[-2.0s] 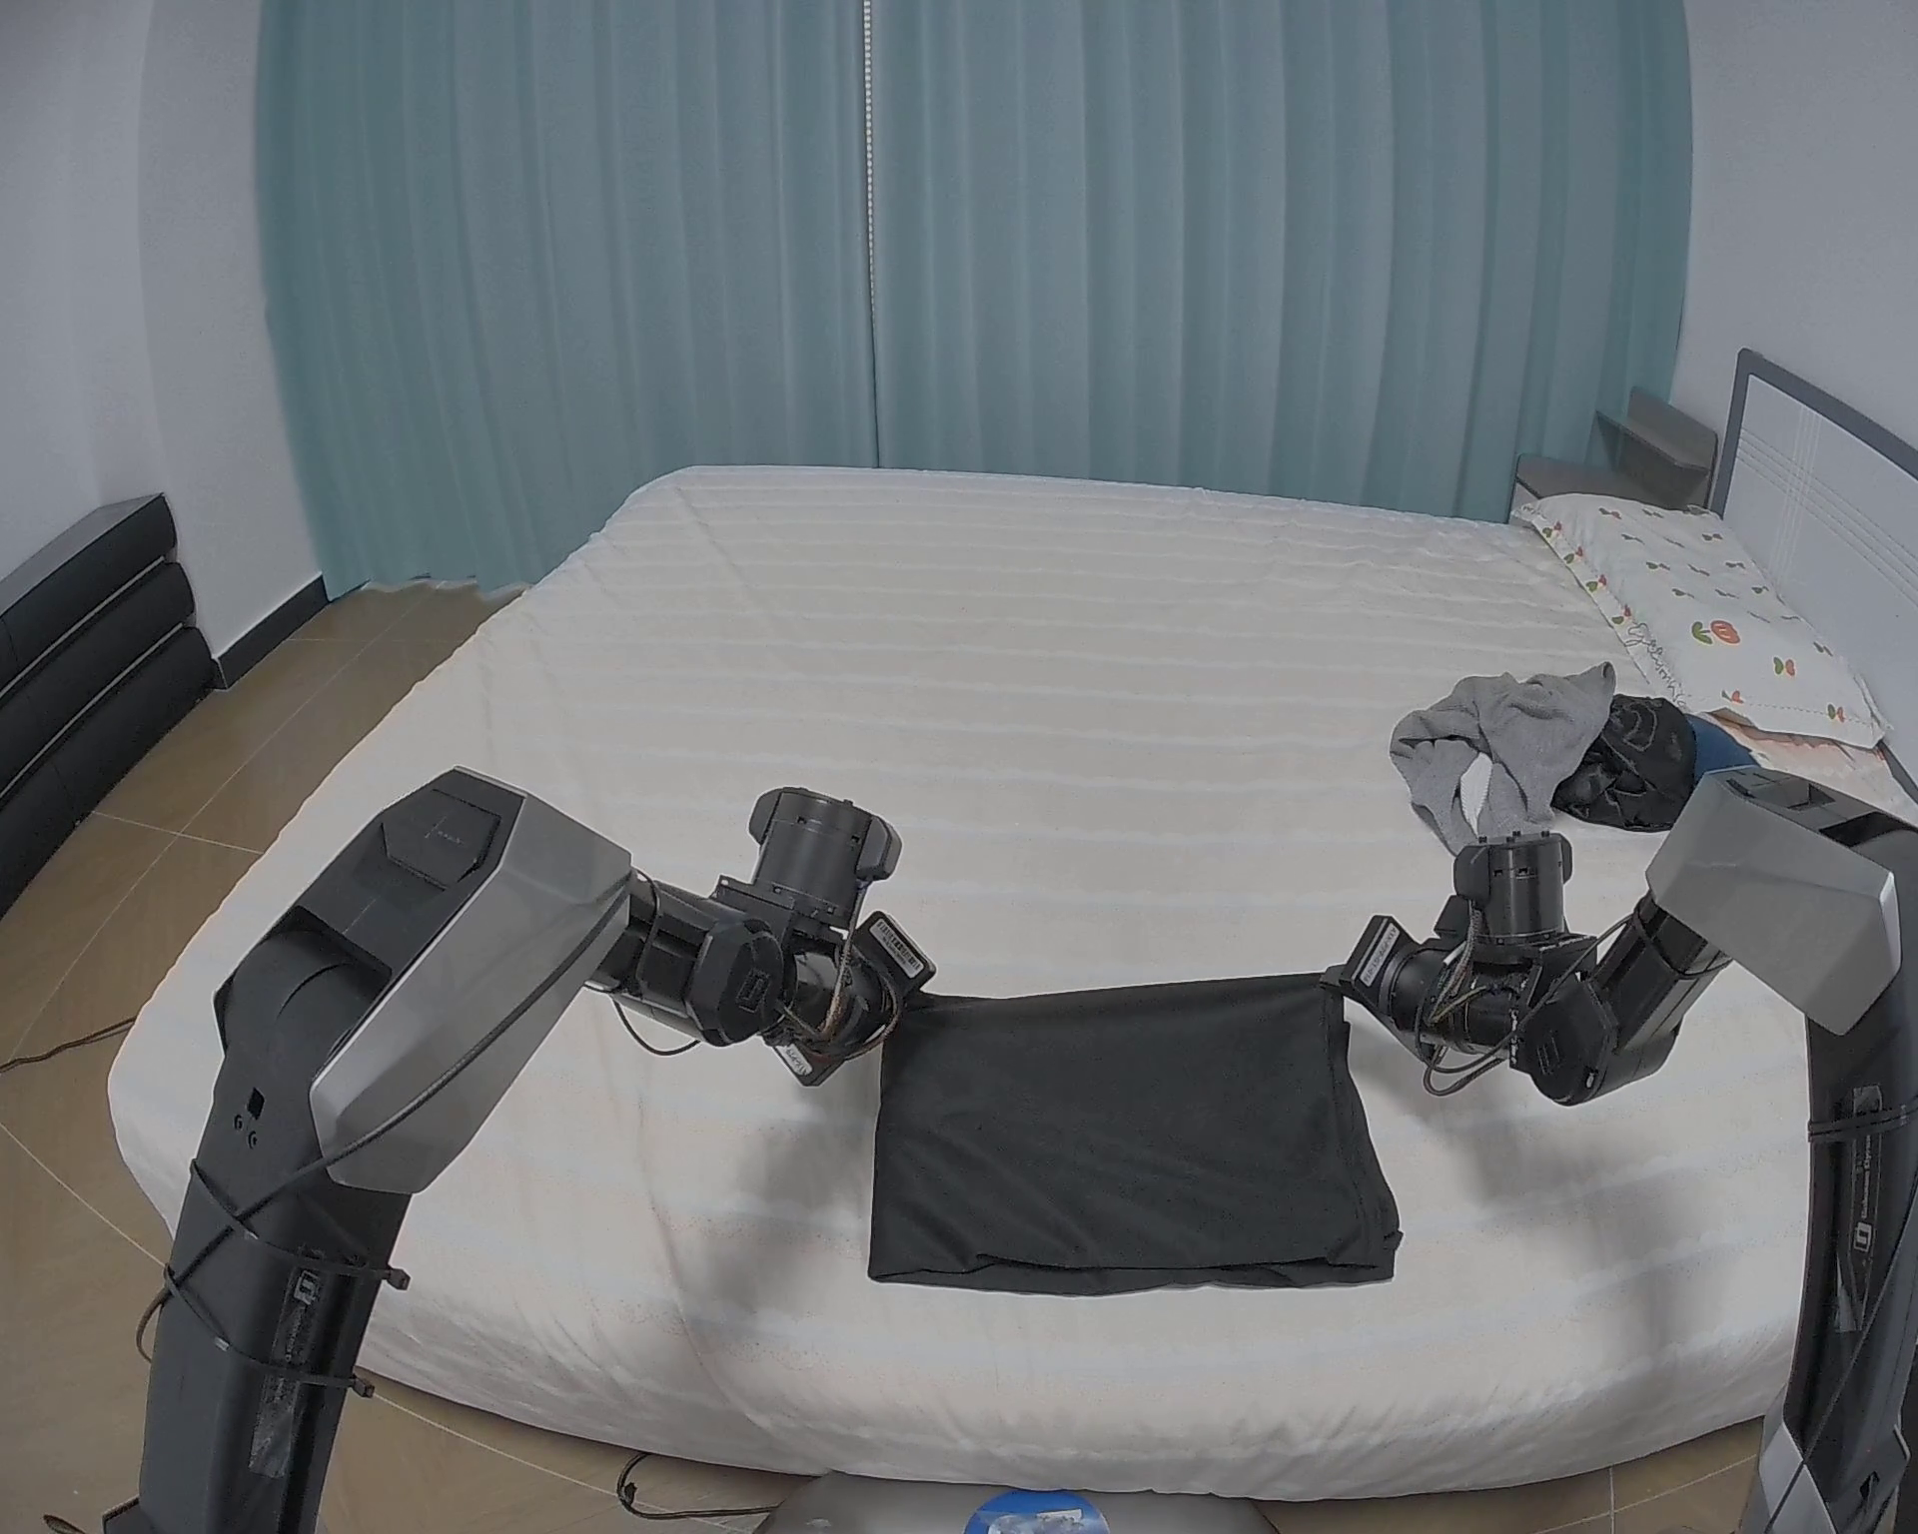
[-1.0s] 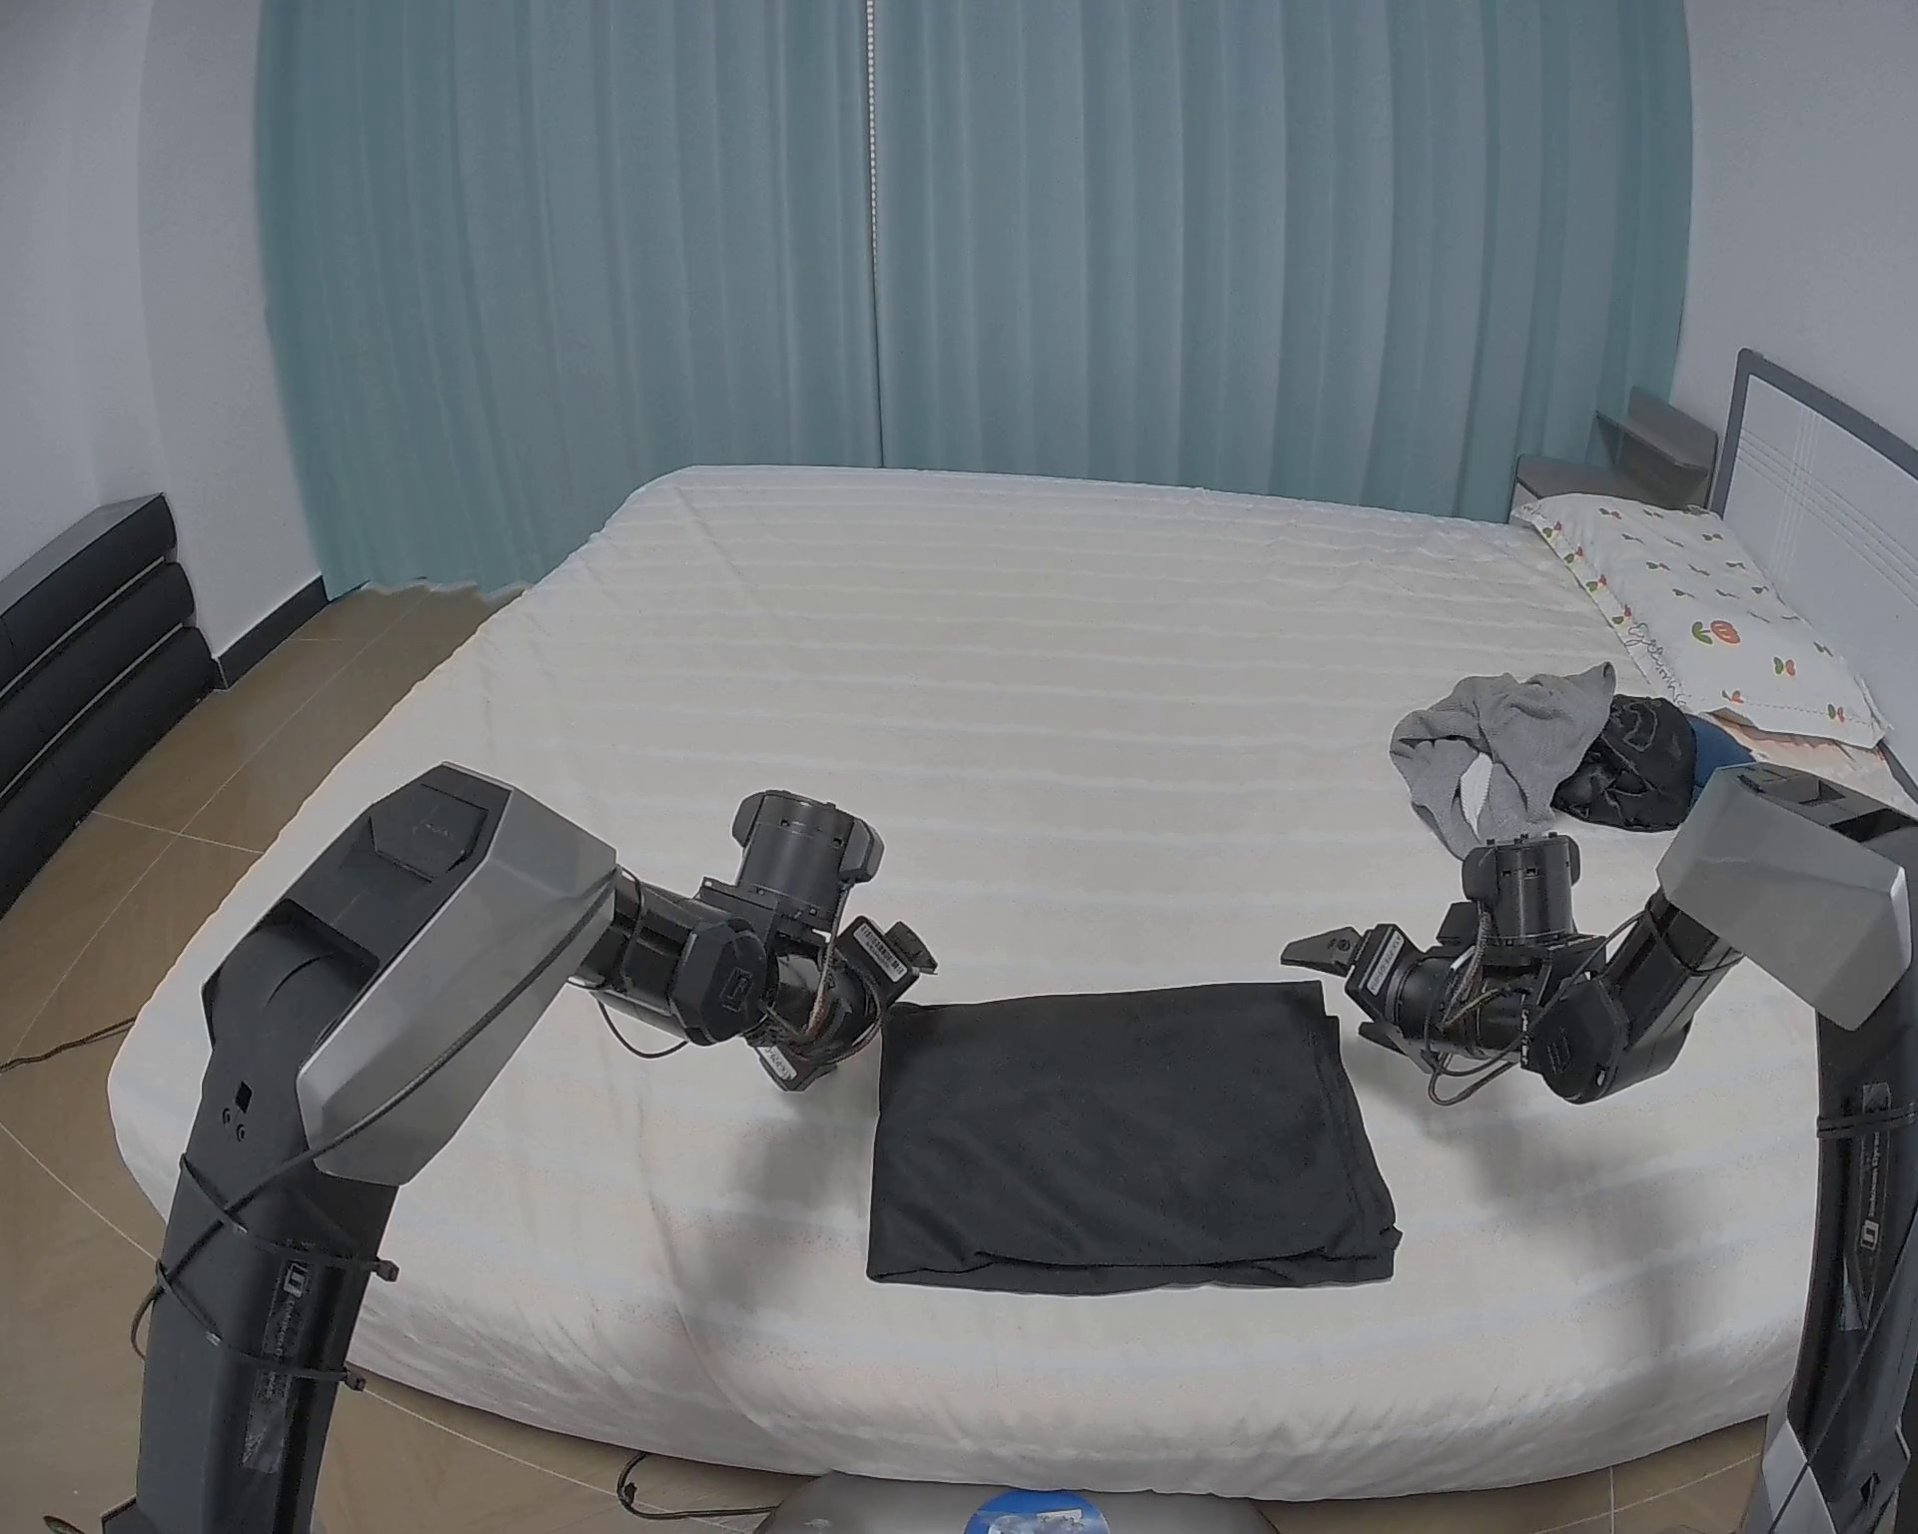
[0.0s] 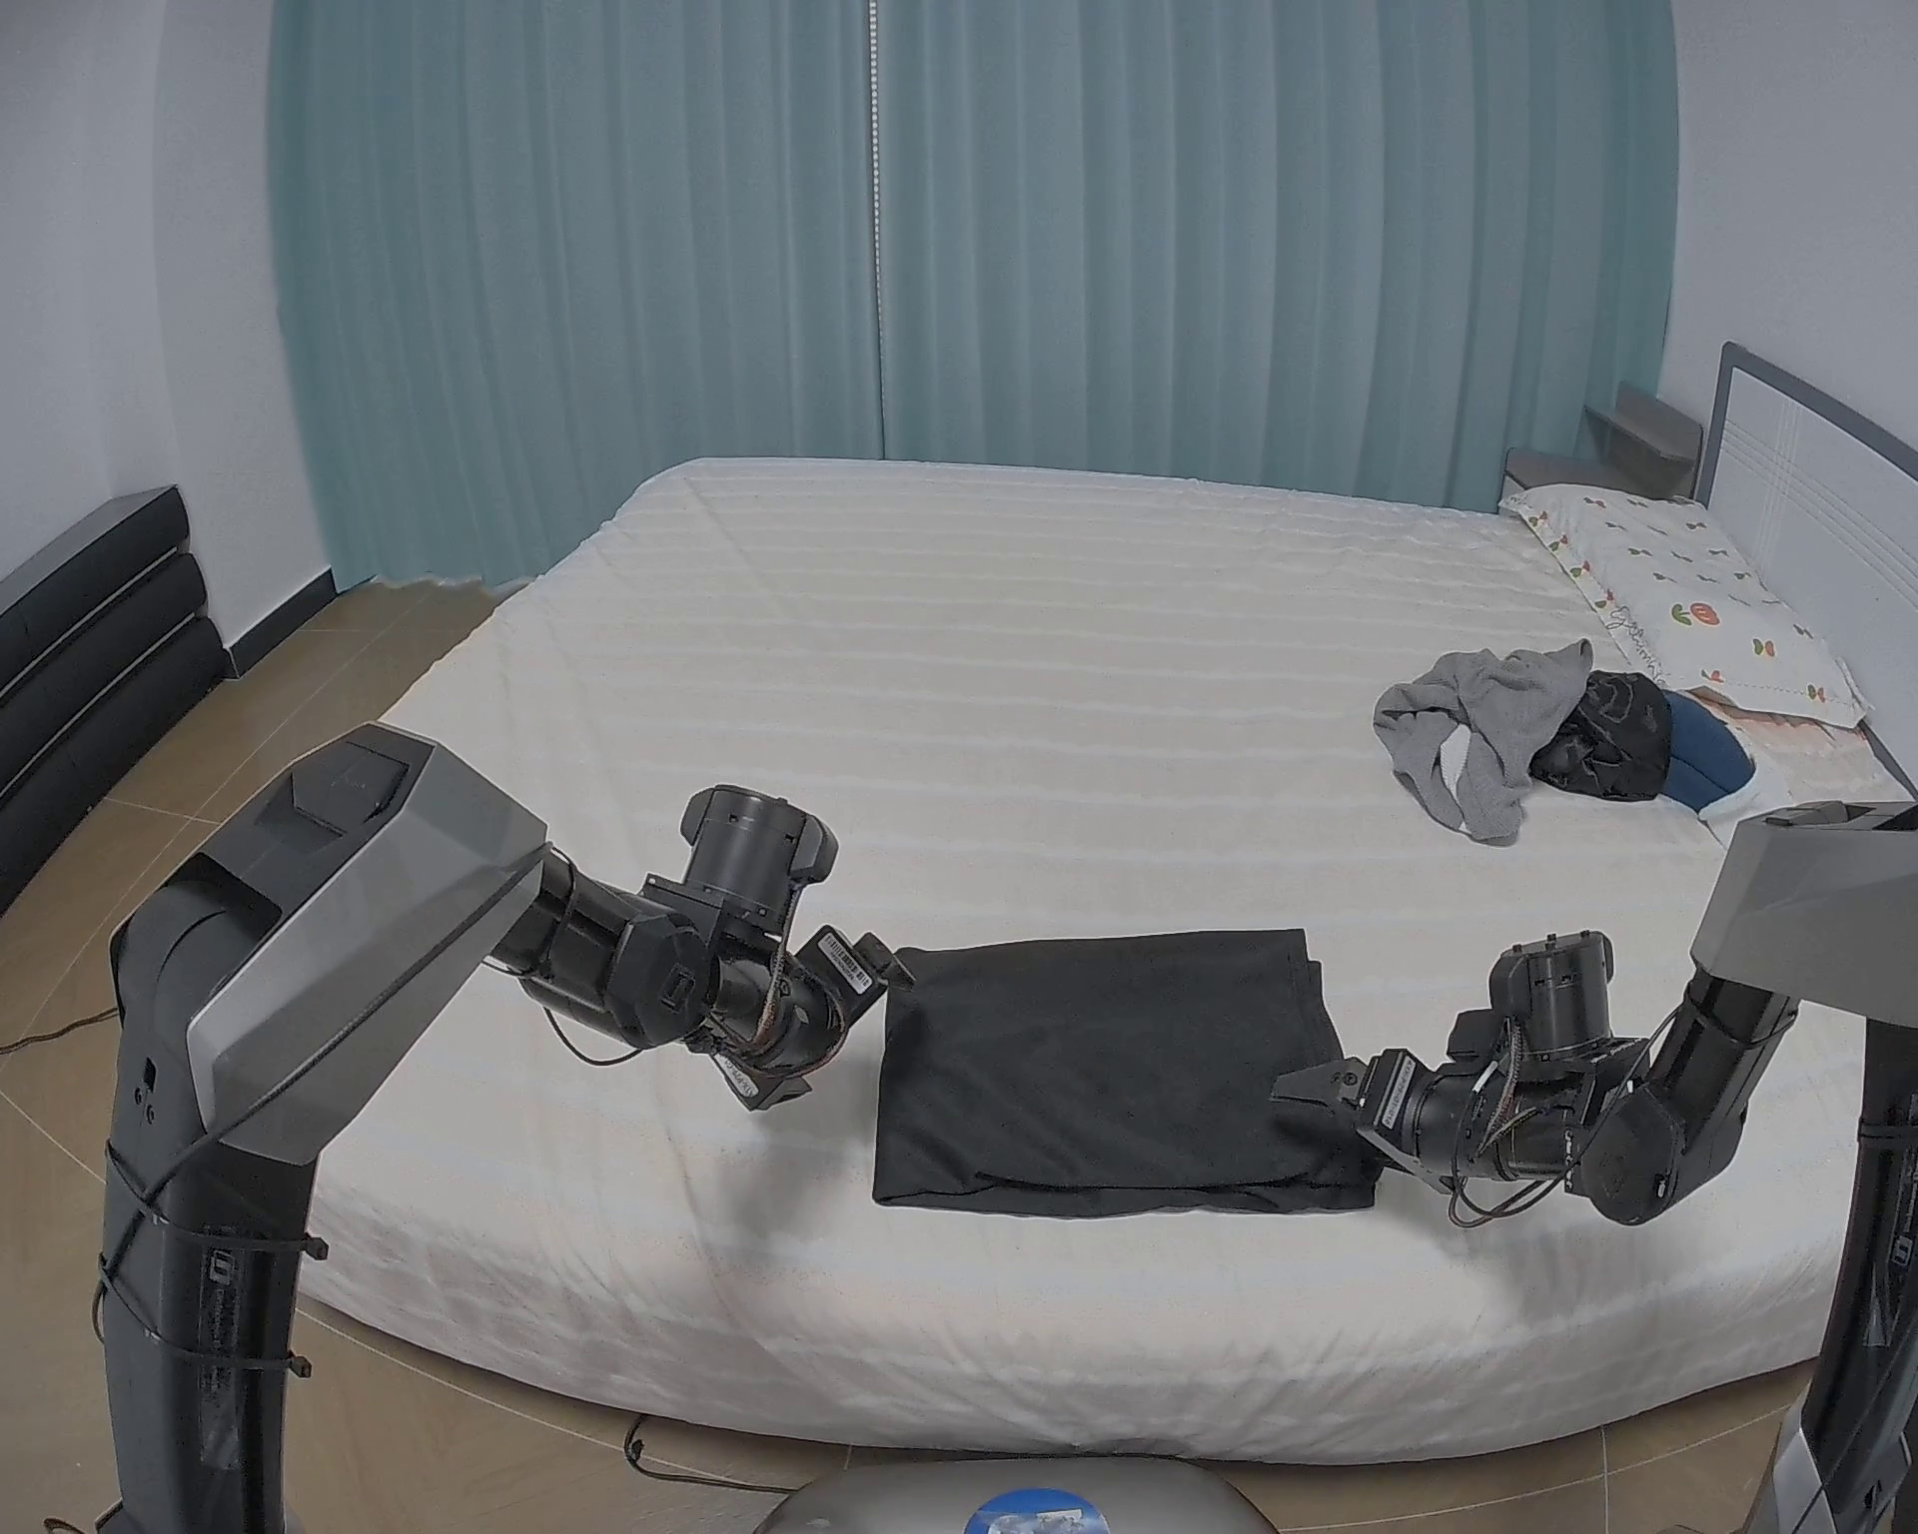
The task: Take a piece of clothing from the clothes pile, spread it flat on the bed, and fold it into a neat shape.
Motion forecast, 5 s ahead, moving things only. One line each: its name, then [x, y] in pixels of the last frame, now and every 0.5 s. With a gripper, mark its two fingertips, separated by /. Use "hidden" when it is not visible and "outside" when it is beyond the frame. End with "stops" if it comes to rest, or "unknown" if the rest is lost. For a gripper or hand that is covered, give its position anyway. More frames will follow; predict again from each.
folded black garment: [1118, 1076] [1118, 1076] [1122, 1078] [1127, 1095] [1112, 1115] [1073, 1126] stops
robot's left gripper: [805, 1082]/[903, 986] [805, 1078]/[902, 981] [804, 1076]/[902, 980] [802, 1076]/[900, 979] [806, 1072]/[903, 974] [814, 1049]/[909, 952] [760, 1035]/[849, 935] [755, 1034]/[843, 933] [750, 1033]/[838, 933] [760, 1035]/[849, 937] [768, 1044]/[857, 948]
robot's right gripper: [1283, 1075]/[1364, 1135] [1339, 1133]/[1345, 1136] [1350, 1136]/[1363, 1143] [1316, 1076]/[1400, 1127] [1320, 1030]/[1397, 1095] [1282, 977]/[1353, 1052] [1210, 929]/[1287, 1001] [1198, 918]/[1269, 982] [1263, 943]/[1267, 946] [1278, 945]/[1282, 948] [1287, 957]/[1291, 961]

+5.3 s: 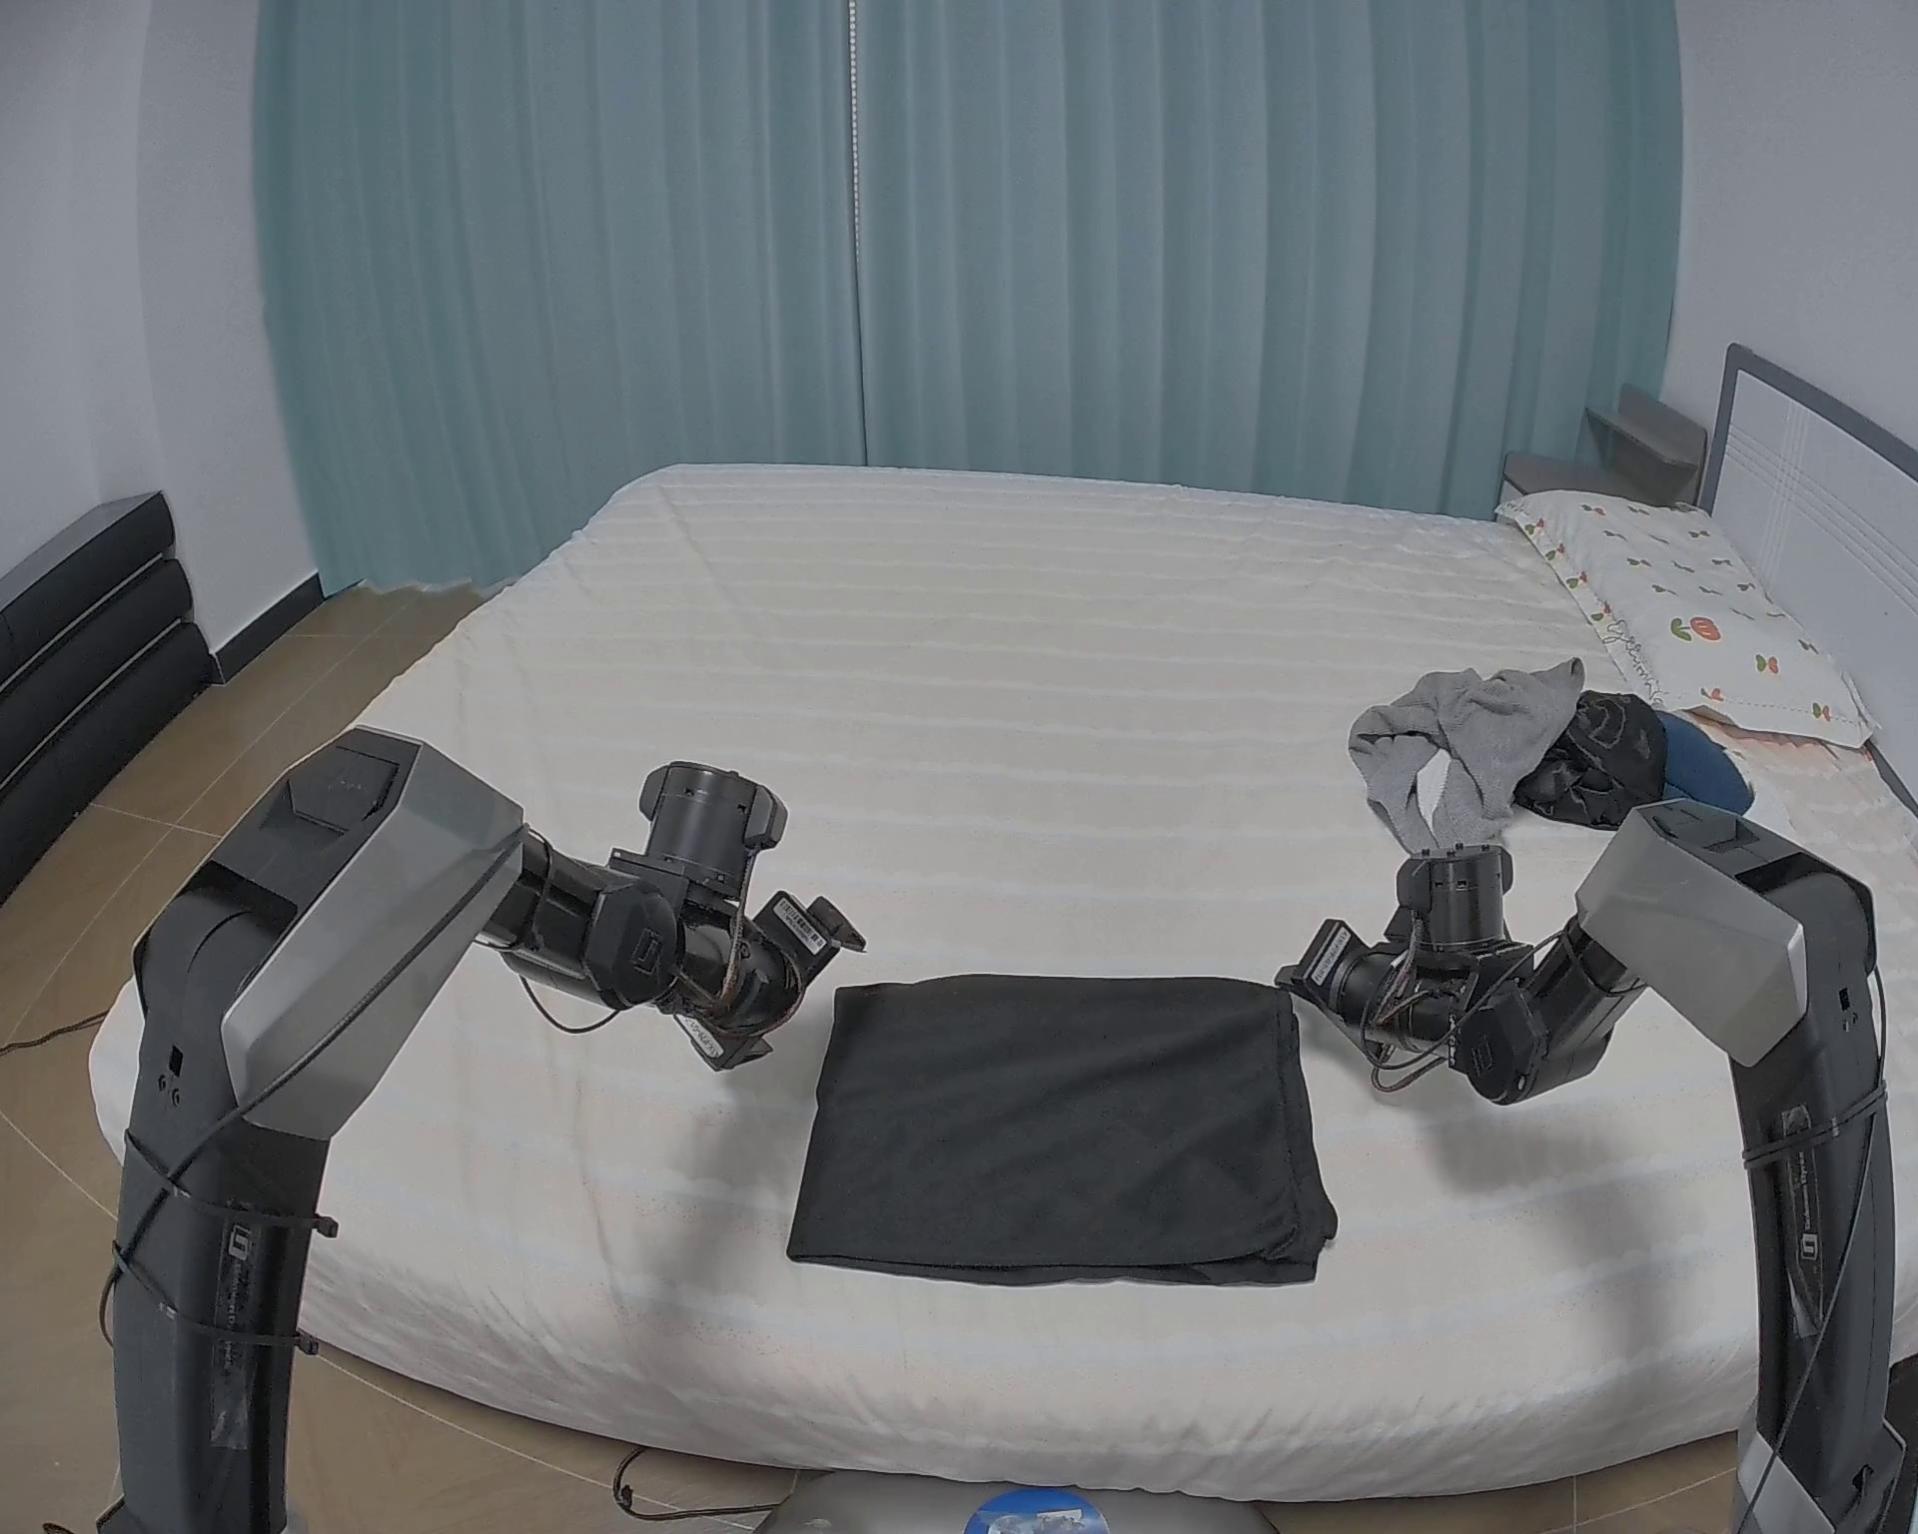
robot's left gripper: [768, 1044]/[857, 948] [764, 1048]/[853, 951] [760, 1048]/[849, 952] [760, 1046]/[848, 949] [760, 1048]/[848, 951] [777, 1082]/[881, 1002] [819, 1103]/[929, 1043] [869, 1084]/[877, 1080] stops
robot's right gripper: [1287, 960]/[1296, 969] [1276, 980]/[1349, 1054] [1272, 1139]/[1355, 1198] [1323, 1218]/[1327, 1221] [1314, 1218]/[1350, 1234] [1342, 1103]/[1408, 1172] [1375, 1040]/[1426, 1123] [1381, 1043]/[1430, 1127] stops

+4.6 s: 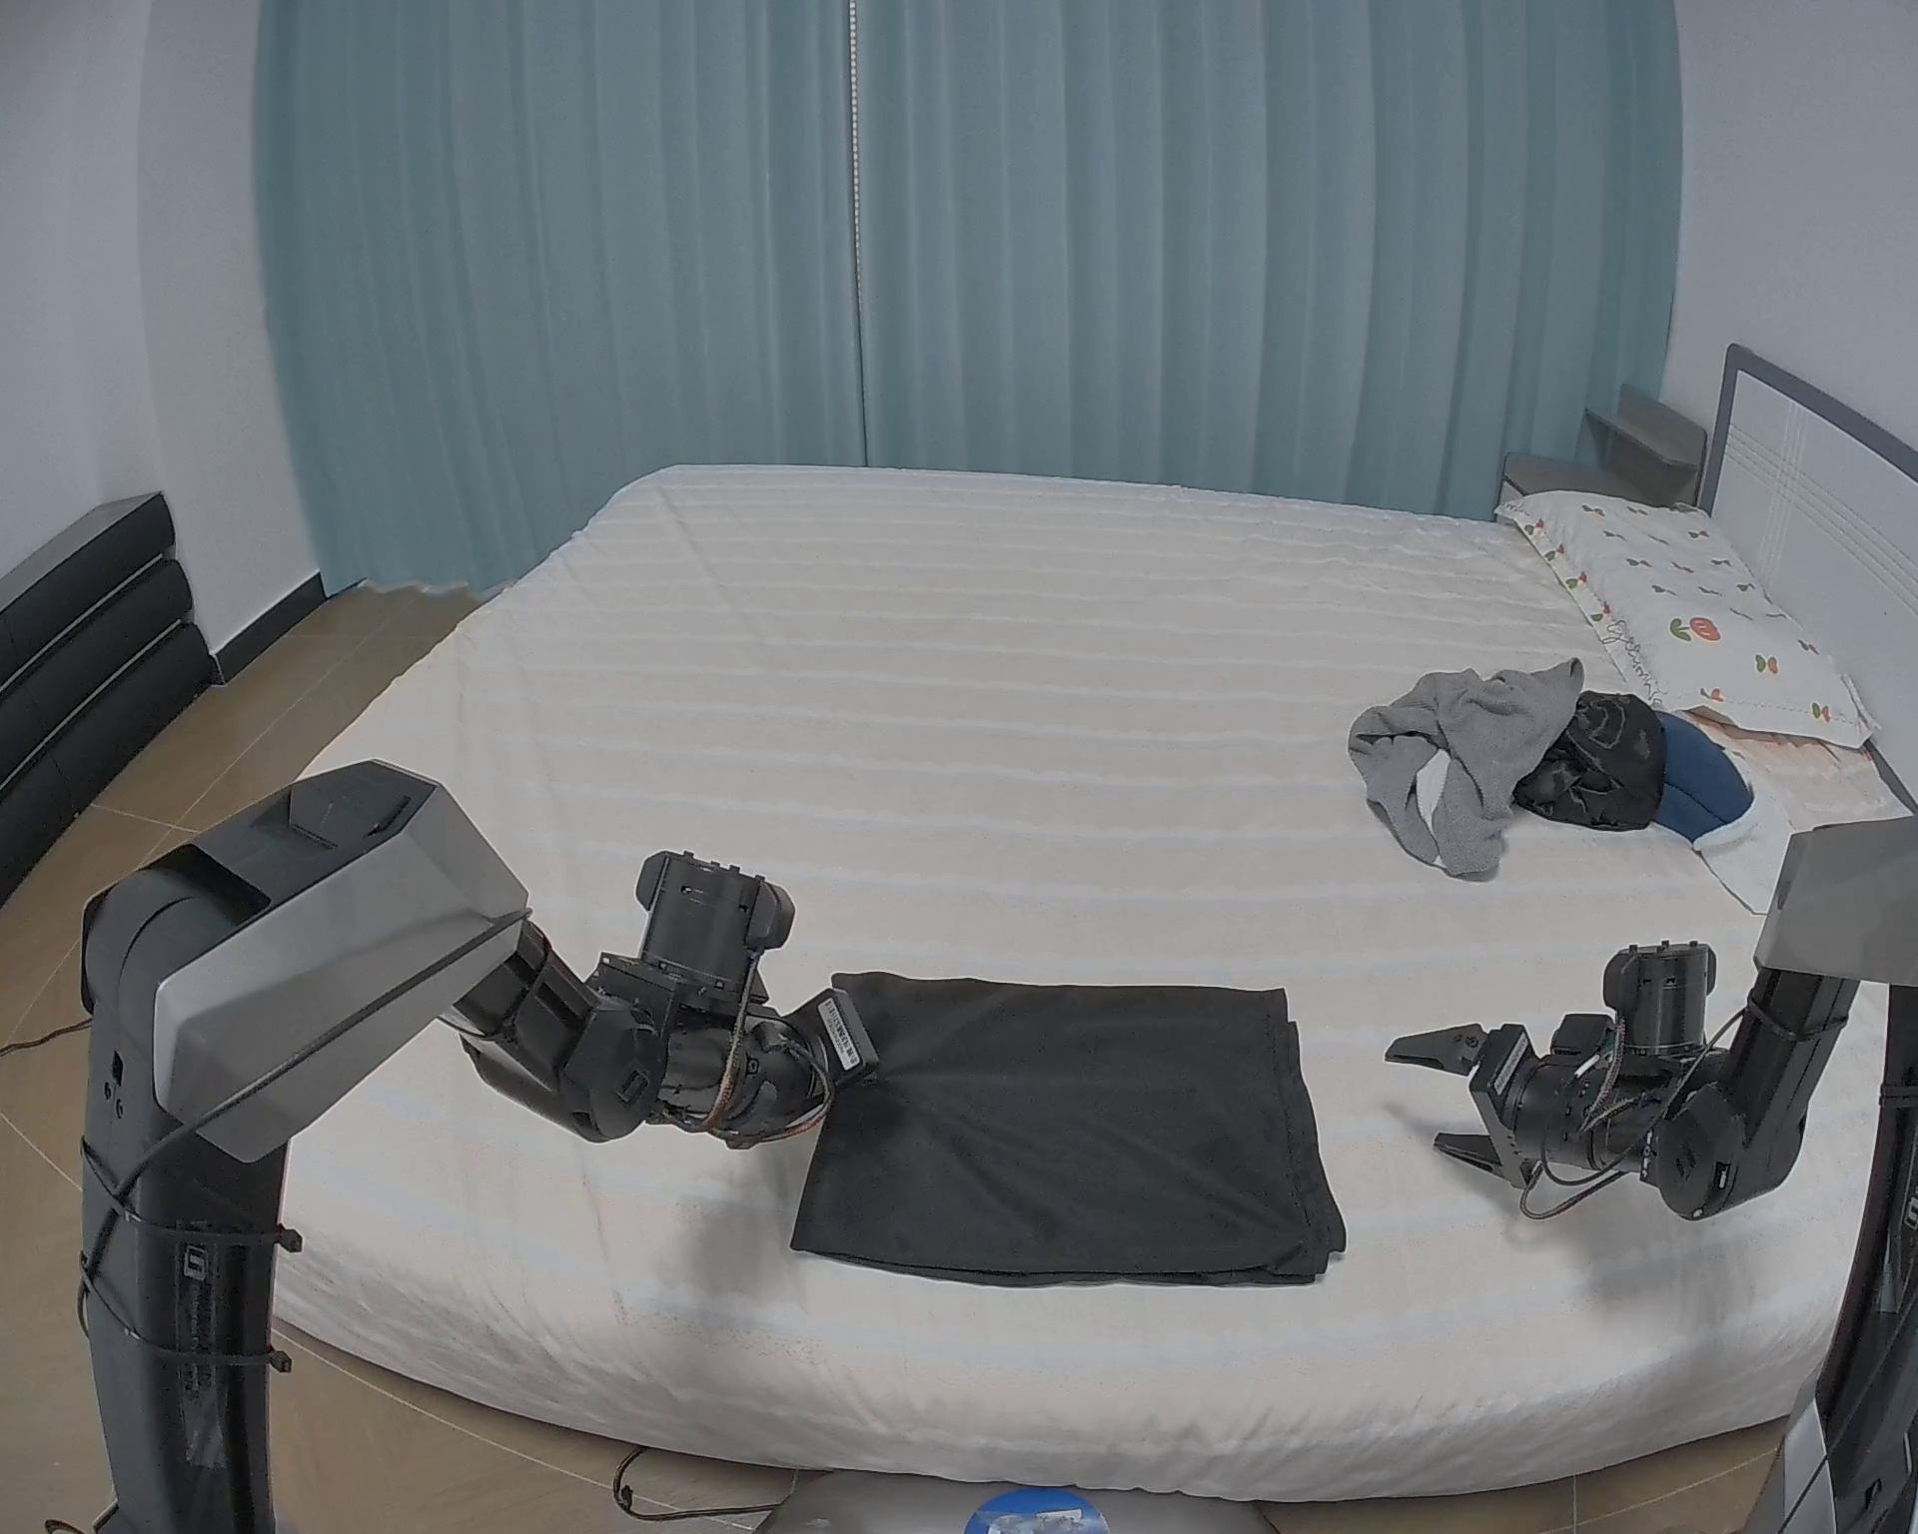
robot's left gripper: [862, 1080]/[868, 1076] [859, 1081]/[865, 1077] [858, 1082]/[865, 1078] [859, 1080]/[865, 1075] [860, 1082]/[867, 1078] [811, 1113]/[918, 1046] [798, 1102]/[903, 1025] [718, 1044]/[804, 937] [523, 921]/[604, 791] [279, 754]/[369, 605] outside/[67, 584]
robot's right gripper: [1396, 1039]/[1442, 1126] [1394, 1042]/[1440, 1128] [1394, 1042]/[1440, 1129] [1393, 1042]/[1439, 1128] [1391, 1040]/[1437, 1126] [1385, 1041]/[1432, 1127] [1375, 1045]/[1423, 1130] [1353, 1046]/[1403, 1127] [1391, 991]/[1448, 1071] [1563, 845]/[1631, 901] [1758, 844]/[1816, 869]

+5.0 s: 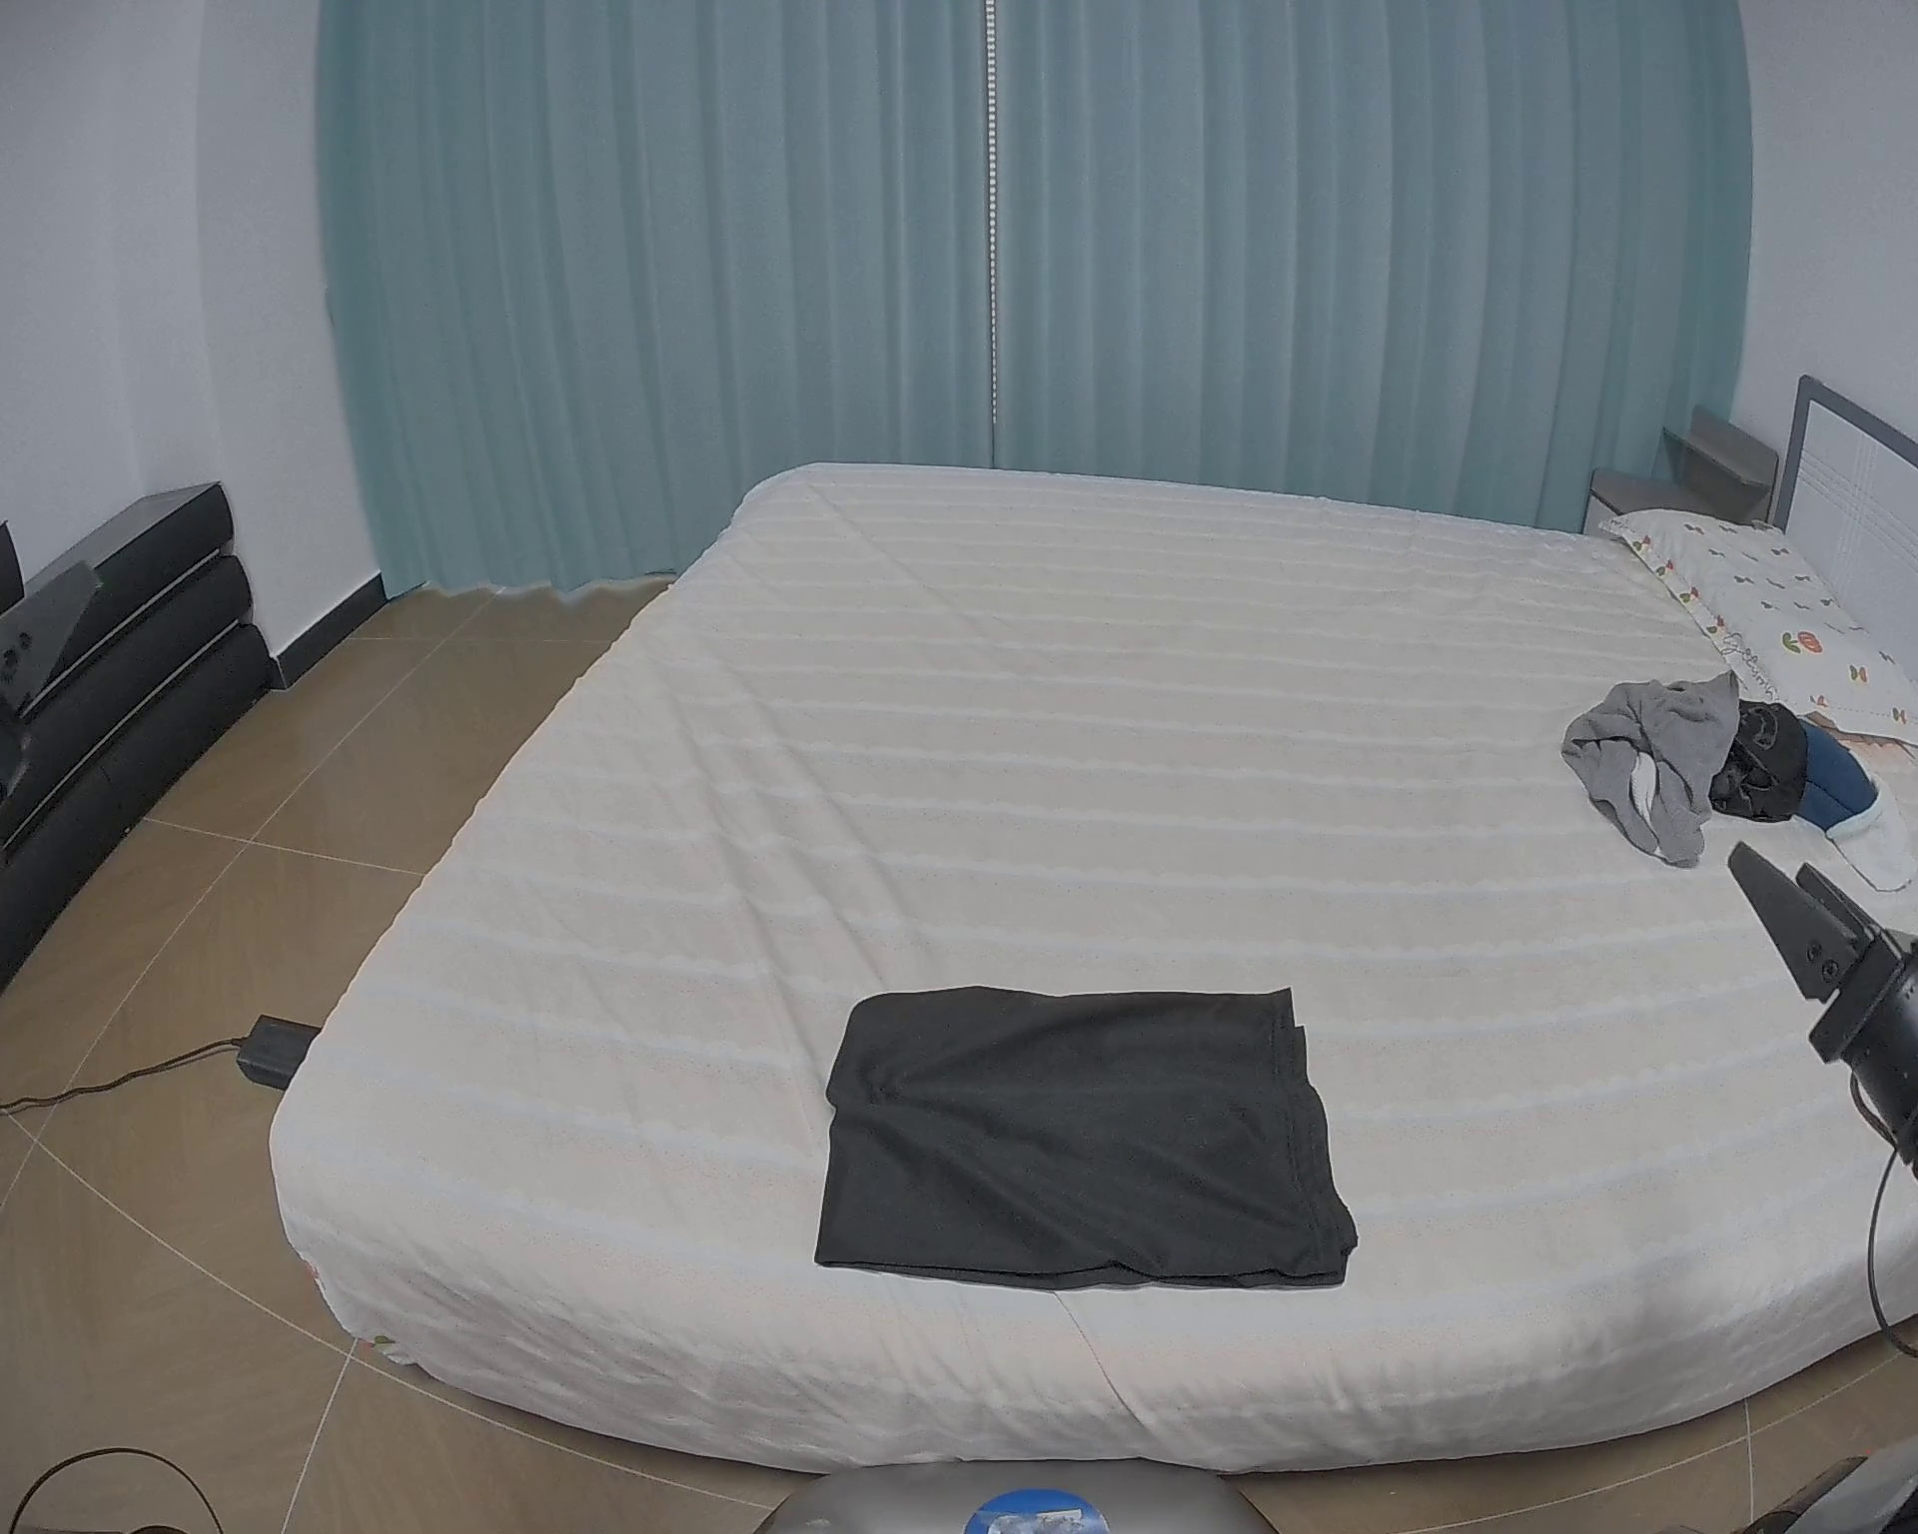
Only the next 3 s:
robot's left gripper: outside/[67, 584] outside outside outside outside/[25, 1225] outside/[98, 1266] [72, 1262]/[199, 1326]
robot's right gripper: [1758, 844]/[1816, 869] [1785, 1091]/[1844, 1065] [1806, 1354]/[1872, 1215] [1880, 1265]/outside [1910, 1237]/outside [1879, 1246]/outside [1798, 1293]/[1904, 1215]

